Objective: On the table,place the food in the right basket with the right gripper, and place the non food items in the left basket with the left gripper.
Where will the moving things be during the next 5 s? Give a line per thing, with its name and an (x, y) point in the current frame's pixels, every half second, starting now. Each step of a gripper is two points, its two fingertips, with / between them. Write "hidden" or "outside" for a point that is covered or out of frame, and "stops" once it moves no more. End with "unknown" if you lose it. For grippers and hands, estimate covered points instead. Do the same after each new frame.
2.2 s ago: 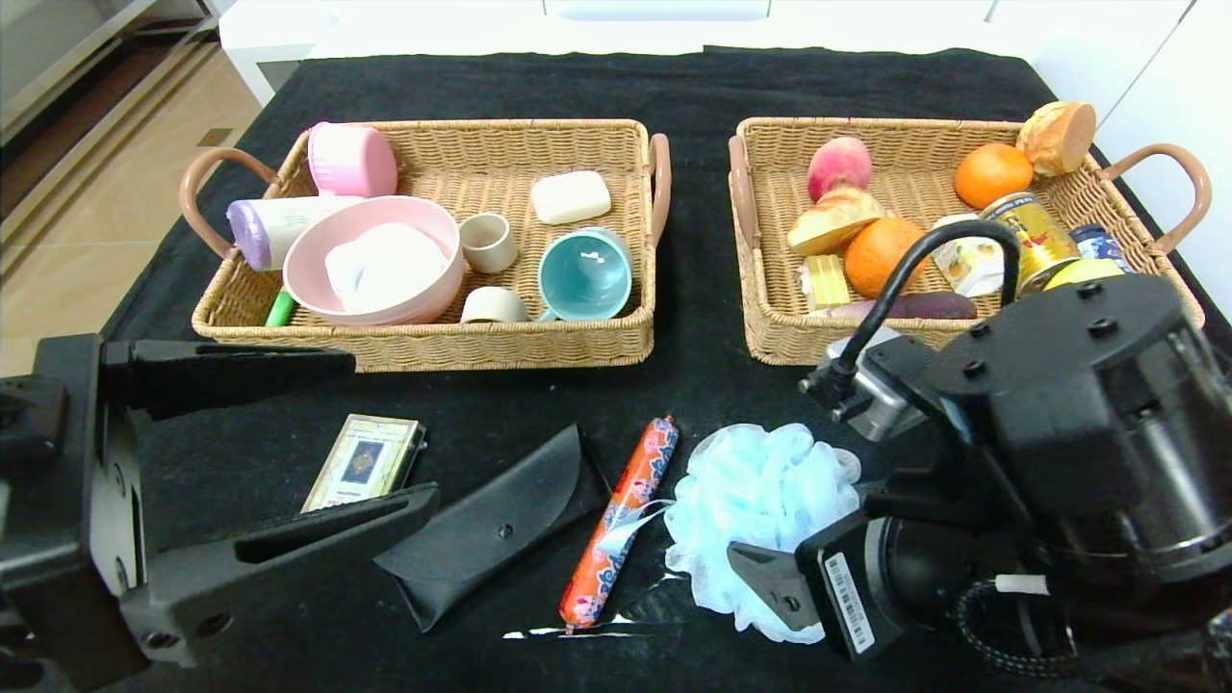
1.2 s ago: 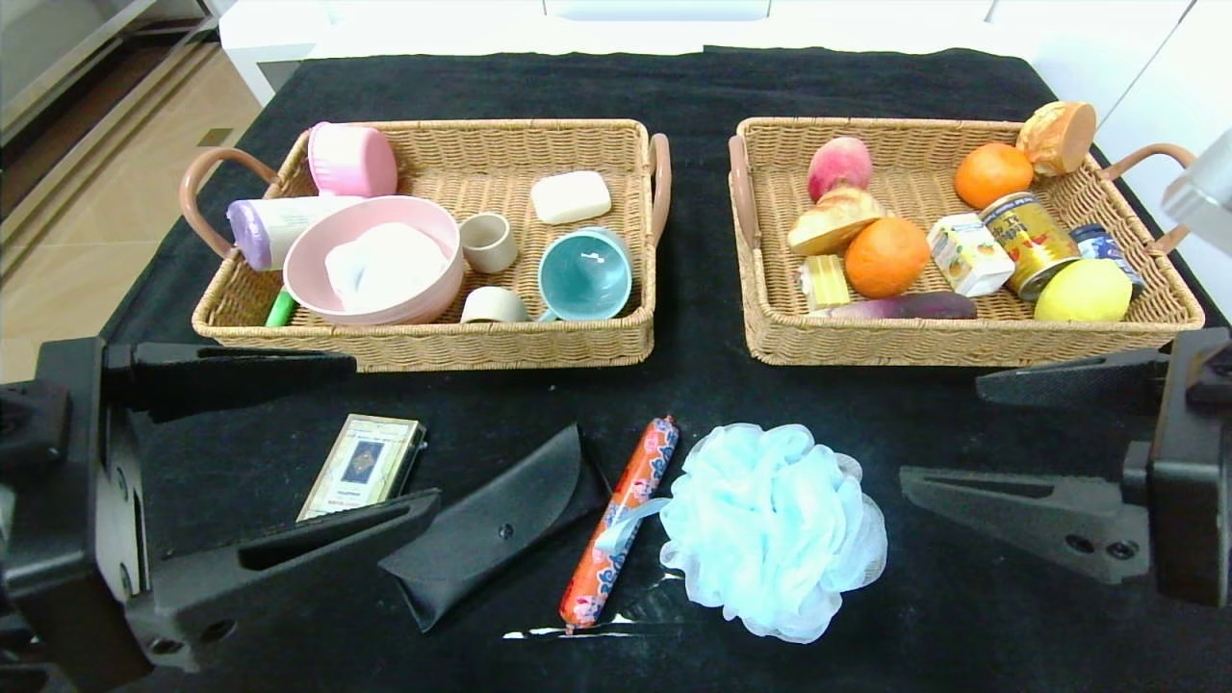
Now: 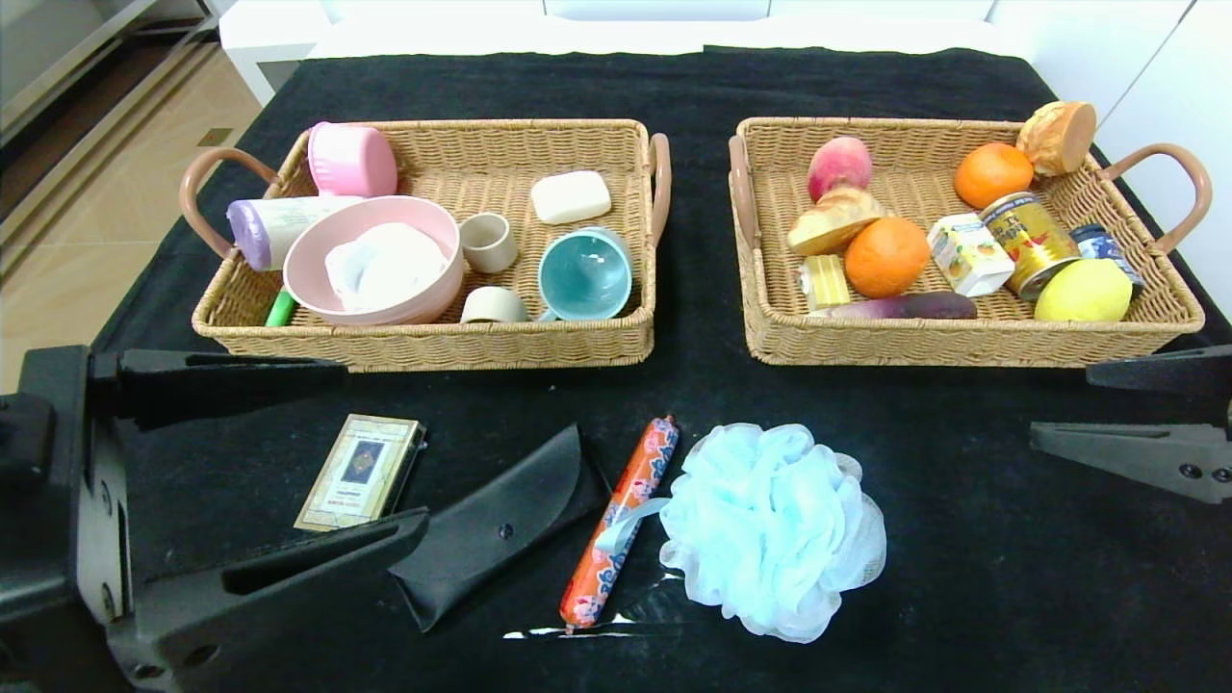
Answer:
black glasses case: (495, 526) (495, 526) (495, 526) (495, 526) (495, 526) (495, 526) (495, 526) (498, 527) (499, 525) (496, 491) (483, 434)
left gripper: (348, 368)/(427, 518) (345, 424)/(404, 595) (388, 412)/(453, 562) (432, 429)/(504, 561) (458, 453)/(525, 571) (467, 471)/(530, 574) (475, 486)/(530, 572) (487, 506)/(522, 560) (489, 508)/(520, 554) (484, 475)/(515, 521) (475, 424)/(507, 472)

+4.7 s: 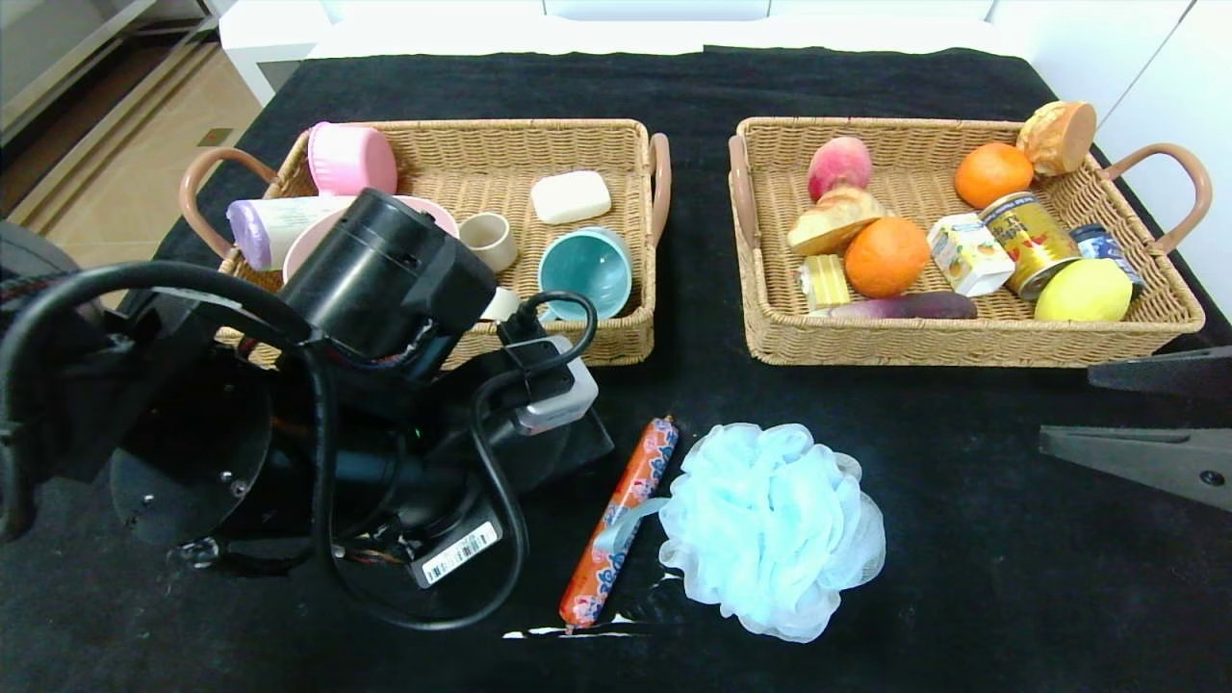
black glasses case: (495, 474) (477, 414) (438, 320) (397, 224) (366, 143) (399, 160) (432, 176) (444, 186) stops
left gripper: (481, 458)/(512, 504) (472, 408)/(505, 456) (449, 309)/(474, 354) (425, 208)/(442, 248) (404, 120)/(414, 156) (406, 121)/(418, 156) (408, 123)/(422, 156) (406, 113)/(425, 158) (391, 142)/(416, 198) (328, 222)/(353, 292) (315, 310)/(345, 382)

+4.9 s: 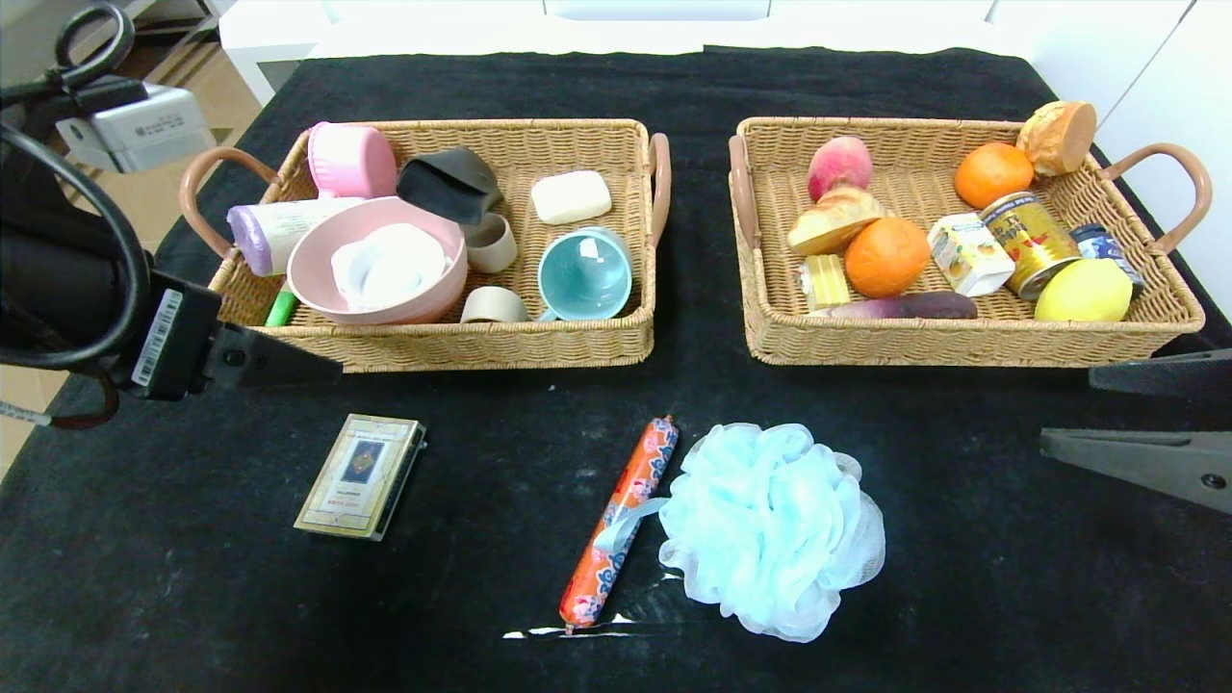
card box: (362, 475) (362, 475) (362, 475) (362, 475) (362, 475) (361, 475) (360, 475) (360, 469) (360, 448) (364, 367) (403, 238)
left gripper: (314, 296)/(343, 368) (325, 391)/(358, 470) (350, 423)/(385, 499) (349, 427)/(391, 493) (347, 431)/(397, 487) (346, 436)/(400, 483) (346, 441)/(398, 483) (347, 436)/(398, 479) (351, 423)/(397, 465) (367, 348)/(405, 390) (419, 225)/(450, 262)

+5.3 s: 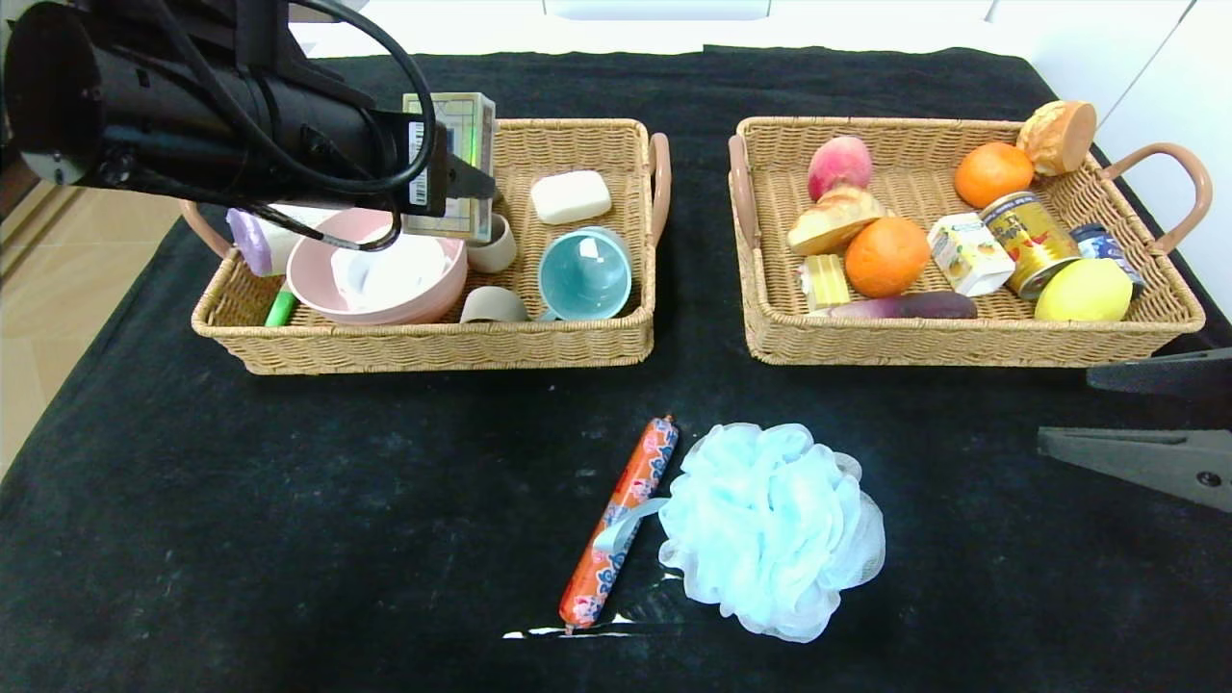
card box: (447, 166) (470, 160) (495, 162) (523, 205) (551, 248) stops
left gripper: (466, 154)/(495, 187) (491, 150)/(516, 181) (513, 146)/(536, 176) (518, 142)/(542, 179) (523, 139)/(548, 182) (588, 176)/(615, 223) (677, 267)/(716, 330) (723, 364)/(773, 450) (752, 444)/(808, 549) (776, 484)/(831, 600) (792, 499)/(848, 612)

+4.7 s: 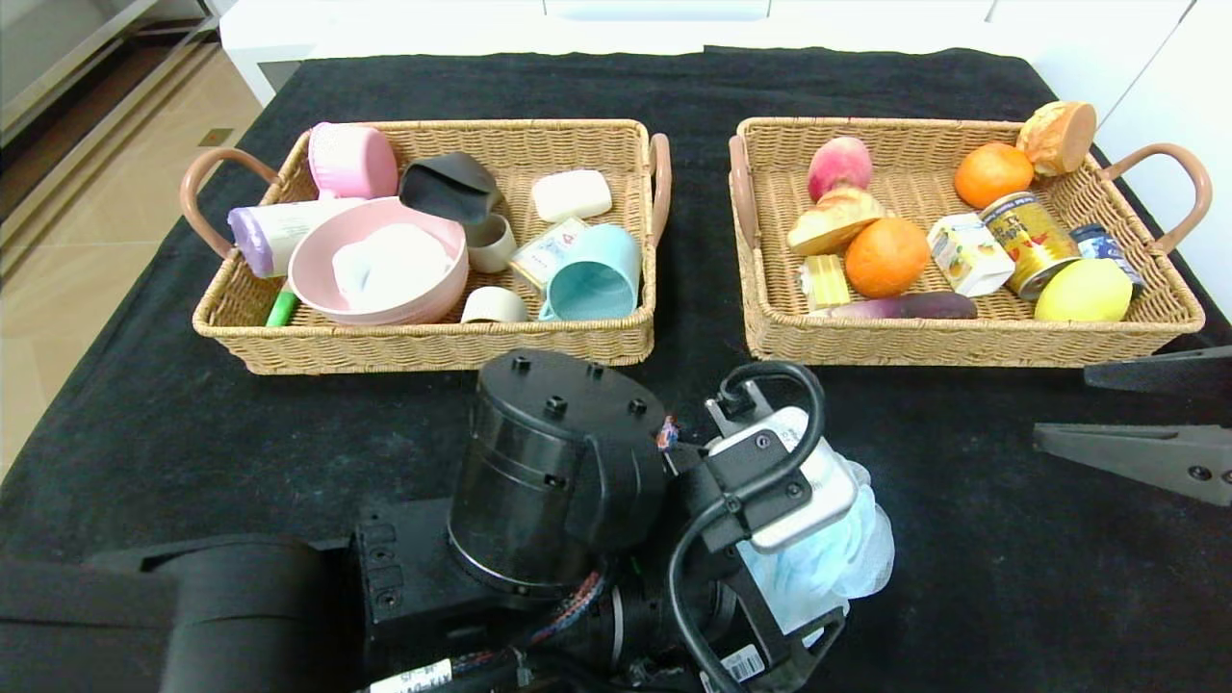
light blue bath pouf: (783, 535) (790, 535) (792, 533) (797, 535) (797, 535) (795, 534) (796, 510) (762, 423) (654, 273) (558, 177) (519, 150)
left gripper: (787, 495)/(843, 614) (796, 501)/(850, 608) (800, 508)/(844, 595) (791, 536)/(812, 583) (789, 543)/(802, 575) (787, 539)/(796, 571) (778, 509)/(789, 539) (738, 413)/(751, 441) (636, 259)/(647, 284) (548, 161)/(556, 181) (513, 132)/(522, 150)

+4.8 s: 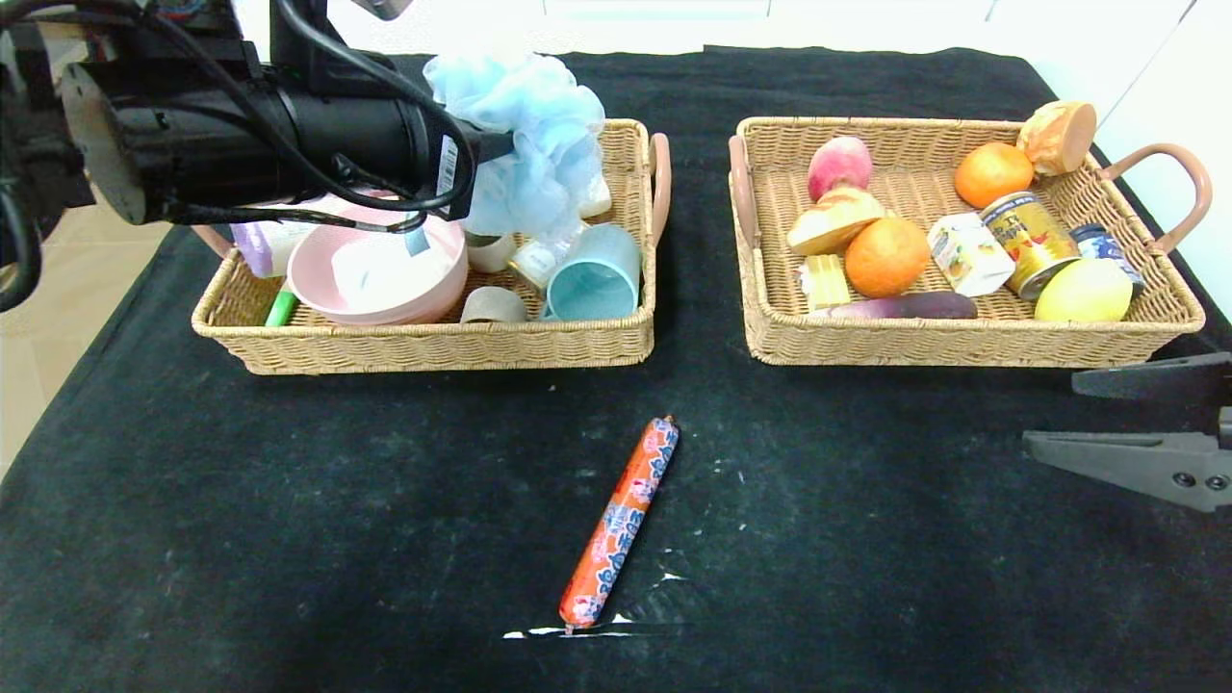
light blue bath pouf: (516, 144) (523, 158) (531, 172) (539, 179) stops
left gripper: (508, 127)/(516, 144) (521, 139)/(530, 159) (534, 152)/(545, 173) (541, 155)/(554, 184) (517, 141)/(536, 193) (486, 180)/(511, 239) (497, 266)/(536, 335) (533, 352)/(588, 427) (556, 396)/(619, 468) (579, 441)/(649, 509) (592, 475)/(665, 538)

